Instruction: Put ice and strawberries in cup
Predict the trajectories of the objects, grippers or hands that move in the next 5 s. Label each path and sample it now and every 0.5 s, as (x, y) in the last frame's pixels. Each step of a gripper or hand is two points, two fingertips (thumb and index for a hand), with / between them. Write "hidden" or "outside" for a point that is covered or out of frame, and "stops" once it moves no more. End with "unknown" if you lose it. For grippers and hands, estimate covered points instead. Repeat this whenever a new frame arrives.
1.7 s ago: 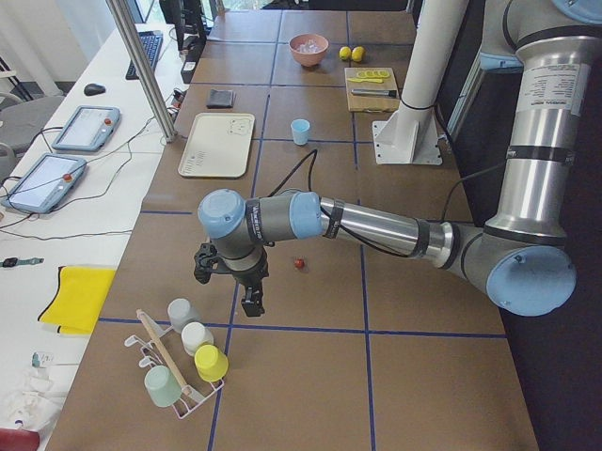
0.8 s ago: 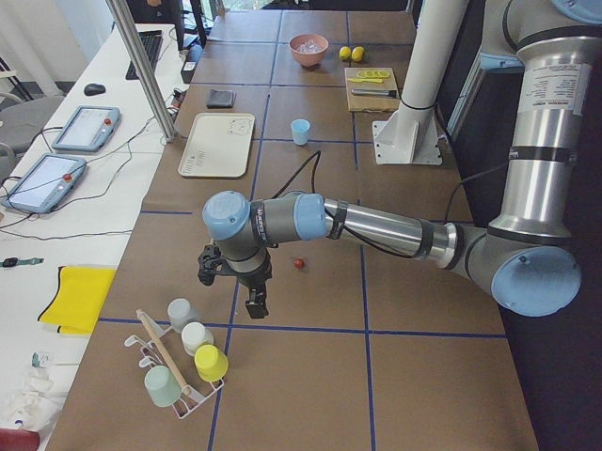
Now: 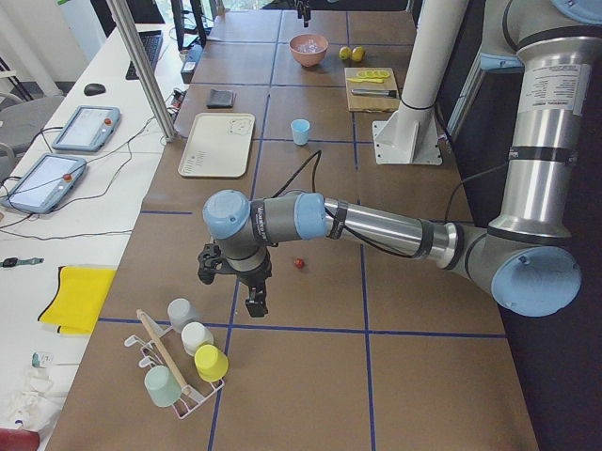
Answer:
clear ice cube: (312, 47) (312, 47) (312, 47) (312, 46) (312, 46) (312, 43) (310, 33) (306, 56) (302, 84) (298, 108) (297, 122)
left gripper: (257, 316)/(258, 308) (257, 315)/(258, 308) (257, 314)/(258, 307) (256, 312)/(257, 305) (256, 310)/(257, 303) (256, 309)/(257, 301) (256, 307)/(257, 300) (259, 305)/(260, 298) (262, 303)/(263, 296) (266, 301)/(267, 293) (271, 299)/(271, 292)
right gripper: (306, 27)/(306, 24) (310, 36)/(310, 33) (312, 42)/(312, 39) (312, 43)/(312, 41) (312, 44)/(312, 42) (312, 43)/(312, 41) (310, 33)/(310, 31) (306, 56)/(306, 54) (302, 84)/(302, 82) (298, 108)/(298, 106) (297, 122)/(297, 120)

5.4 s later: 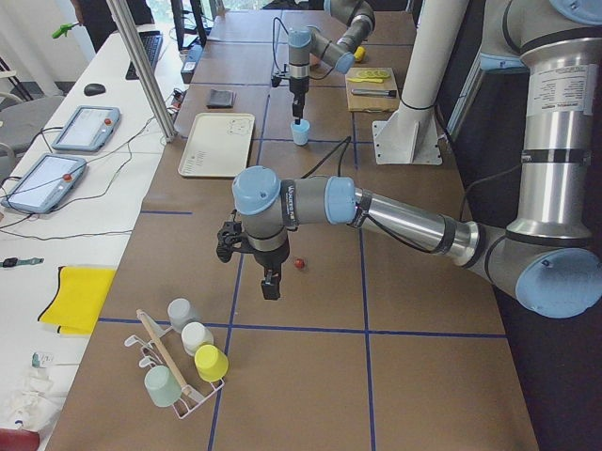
left gripper: (271, 299)/(271, 292) (271, 299)/(271, 292) (271, 299)/(271, 291) (272, 295)/(272, 288) (271, 293)/(272, 285) (270, 291)/(271, 283) (269, 289)/(270, 282) (269, 289)/(270, 281) (269, 288)/(270, 281) (268, 286)/(269, 280) (267, 283)/(268, 276)
right gripper: (297, 125)/(297, 122) (294, 93)/(294, 90) (291, 62)/(291, 59) (302, 45)/(302, 42) (307, 42)/(307, 39) (310, 46)/(310, 43) (312, 50)/(312, 47) (312, 50)/(312, 48) (312, 50)/(312, 48) (311, 45)/(311, 43) (305, 43)/(305, 41)

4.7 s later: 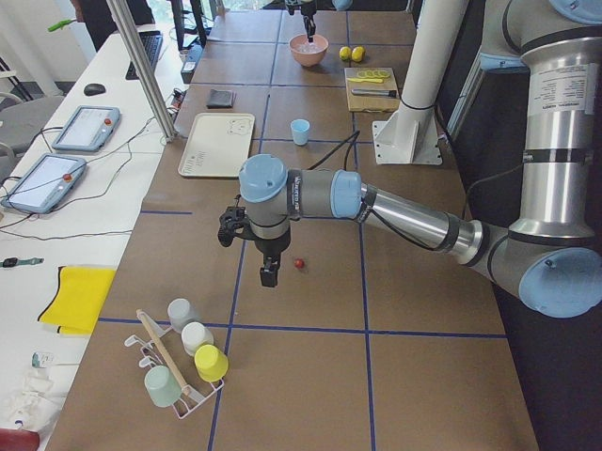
clear ice cube: (310, 42) (299, 44) (298, 71) (297, 101) (296, 120) (296, 121) hidden hidden hidden hidden hidden
right gripper: (310, 42)/(310, 40) (299, 44)/(299, 42) (298, 71)/(298, 69) (297, 101)/(297, 99) (296, 120)/(296, 118) (296, 121)/(296, 118) (293, 79)/(293, 77) (294, 47)/(294, 44) (303, 38)/(303, 36) (306, 43)/(306, 40) (307, 50)/(307, 47)
human hand: outside outside outside outside (78, 27)/(81, 29) (76, 24)/(80, 26) outside outside (66, 9)/(72, 14) (61, 8)/(68, 12) (57, 6)/(62, 9)

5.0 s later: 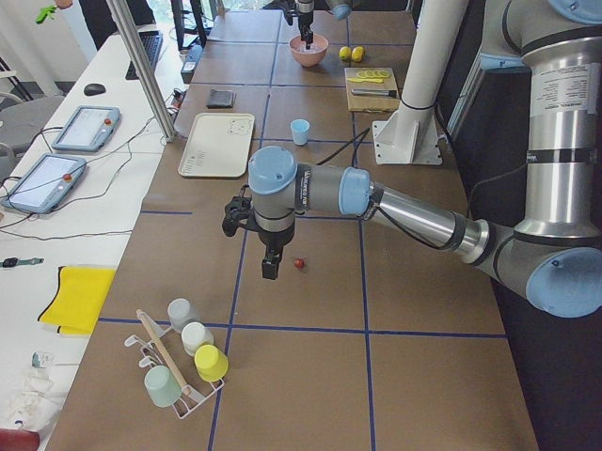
clear ice cube: (307, 51) (307, 51) (306, 50) (305, 50) (299, 57) (297, 74) (298, 100) (299, 119) (298, 122) hidden hidden
right gripper: (308, 50)/(308, 47) (308, 52)/(308, 49) (307, 52)/(307, 49) (305, 50)/(305, 48) (299, 57)/(299, 55) (297, 74)/(297, 72) (298, 100)/(298, 98) (299, 119)/(299, 117) (298, 122)/(298, 119) (298, 118)/(298, 115) (300, 97)/(300, 94)
human hand: (56, 6)/(62, 9) (63, 17)/(69, 20) (70, 22)/(75, 24) (76, 22)/(81, 24) stops

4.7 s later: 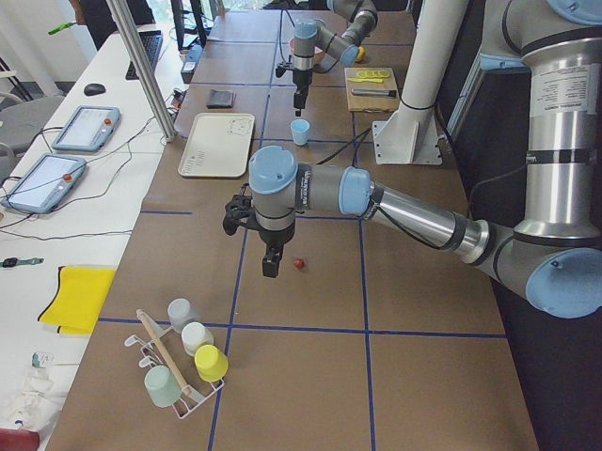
left gripper: (270, 276)/(271, 270) (275, 271)/(275, 265) (279, 266)/(280, 260) (284, 264)/(284, 259) (288, 274)/(288, 268) (291, 273)/(292, 266) (294, 272)/(295, 265) (296, 244)/(297, 237) (296, 197)/(297, 192) (297, 150)/(297, 146) (299, 134)/(299, 131)
right gripper: (298, 116)/(298, 113) (301, 79)/(301, 76) (304, 42)/(304, 39) (306, 12)/(306, 9) stops

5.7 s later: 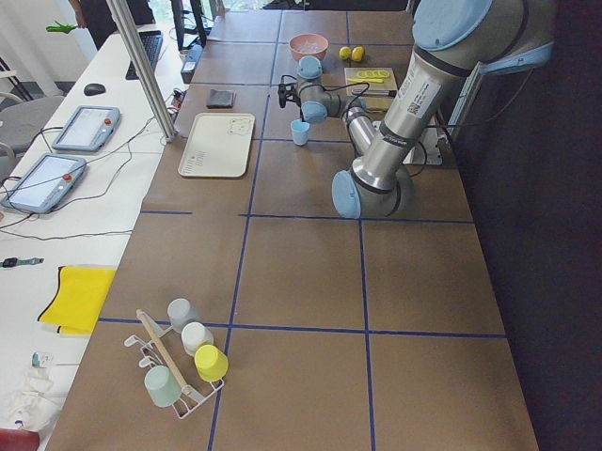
left gripper: (303, 123)/(303, 119) (292, 130)/(293, 126) (281, 137)/(283, 133) (267, 157)/(270, 153) (244, 225)/(250, 223) (237, 303)/(248, 308) (269, 323)/(273, 321) (294, 339)/(293, 330) (299, 346)/(299, 337) (294, 352)/(294, 342) (291, 356)/(291, 347)
human hand: (77, 25)/(82, 28) (77, 25)/(82, 28) (77, 25)/(82, 28) (77, 25)/(82, 28) (77, 25)/(82, 28) (77, 26)/(82, 29) outside outside (70, 10)/(75, 14) (61, 20)/(66, 23) (55, 28)/(60, 30)

